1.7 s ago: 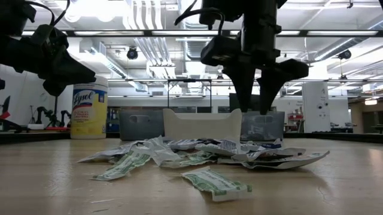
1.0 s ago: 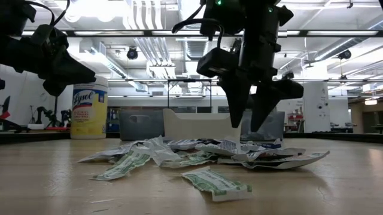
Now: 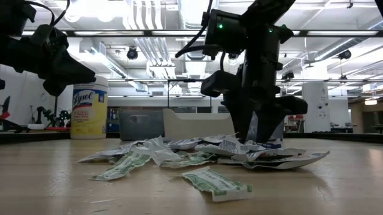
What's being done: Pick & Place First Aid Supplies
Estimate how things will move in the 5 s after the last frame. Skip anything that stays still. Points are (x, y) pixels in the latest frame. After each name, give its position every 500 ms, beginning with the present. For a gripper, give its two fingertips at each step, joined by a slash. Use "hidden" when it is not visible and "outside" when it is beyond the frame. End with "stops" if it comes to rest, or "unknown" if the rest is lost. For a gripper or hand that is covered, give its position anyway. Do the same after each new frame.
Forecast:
small white wipe packet: (271, 146) (271, 146) (273, 146) (278, 142) (283, 107) (255, 78) (256, 108) (257, 124) (257, 129) stops
robot's right gripper: (243, 150)/(260, 152) (262, 152)/(277, 152) (270, 153)/(280, 152) (277, 146)/(278, 146) (284, 107)/(285, 107) (257, 77)/(257, 77) (256, 107)/(256, 107) (257, 121)/(258, 121) (250, 114)/(262, 113) (250, 88)/(262, 89) (254, 72)/(264, 74)

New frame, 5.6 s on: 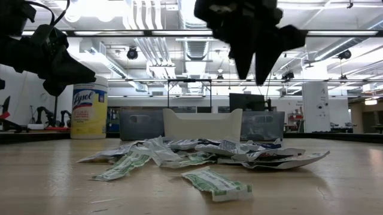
small white wipe packet: (224, 144) (224, 144) (224, 144) (224, 144) (226, 146) (230, 145) (228, 139) (233, 114) (242, 86) (246, 96) (248, 118)
robot's right gripper: (244, 79)/(259, 84) (219, 116)/(236, 119) (217, 123)/(233, 125) (218, 133)/(234, 135) (219, 144)/(235, 146) (225, 148)/(236, 149) (232, 144)/(233, 144) (238, 110)/(239, 110) (246, 77)/(247, 76) (252, 90)/(253, 90) (248, 117)/(249, 117)

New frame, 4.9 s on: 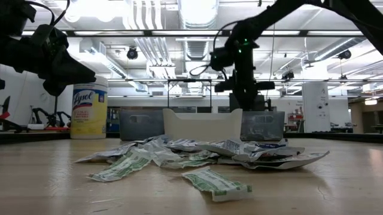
small white wipe packet: (247, 116) (250, 125) (253, 131) stops
robot's right gripper: (245, 114)/(246, 114) (246, 119)/(252, 118) (251, 106)/(263, 105) (249, 89)/(256, 89) (240, 102)/(245, 103) (218, 122)/(224, 123) (214, 138)/(225, 139) (217, 146)/(227, 146) (220, 146)/(224, 146) (218, 142)/(229, 143) (219, 148)/(232, 149)

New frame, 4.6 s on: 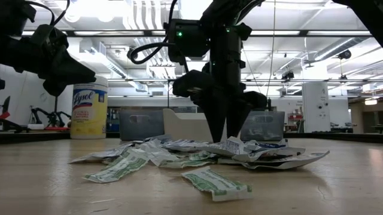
small white wipe packet: (217, 146) (218, 146) (219, 145) (221, 140) (231, 117) (260, 86) (257, 81) (253, 103) (253, 125) (255, 129) (255, 129)
robot's right gripper: (217, 142)/(230, 143) (220, 149)/(232, 149) (225, 149)/(229, 149) (229, 144)/(230, 144) (235, 121)/(237, 122) (274, 78)/(275, 78) (266, 73)/(267, 72) (261, 113)/(262, 112) (252, 121)/(256, 120) (250, 99)/(260, 98) (251, 74)/(261, 75)

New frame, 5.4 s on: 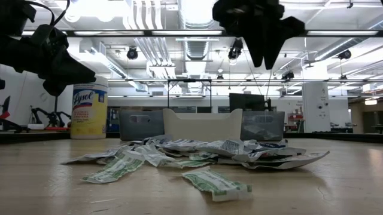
robot's right gripper: (259, 67)/(269, 69) (279, 89)/(288, 93) (286, 116)/(299, 122) (287, 136)/(301, 141) (274, 135)/(287, 137) (272, 138)/(284, 140) (274, 141)/(284, 143) (275, 143)/(285, 145) (277, 146)/(285, 147) (281, 148)/(284, 148) (283, 148)/(284, 148)

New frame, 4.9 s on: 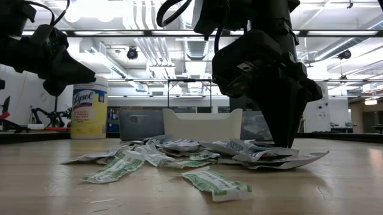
navy and white packet: (272, 147) (278, 144) (287, 147) (287, 147) (287, 147) (286, 147) (283, 142) (285, 142) (289, 140) (297, 132) (304, 146)
robot's right gripper: (282, 148)/(284, 148) (289, 143)/(290, 144) (293, 107)/(294, 108) (287, 117)/(289, 117) (290, 140)/(296, 140) (287, 150)/(290, 149) (291, 155)/(293, 155) (295, 155)/(295, 155) (297, 145)/(297, 145) (310, 130)/(310, 130) (316, 148)/(317, 148)

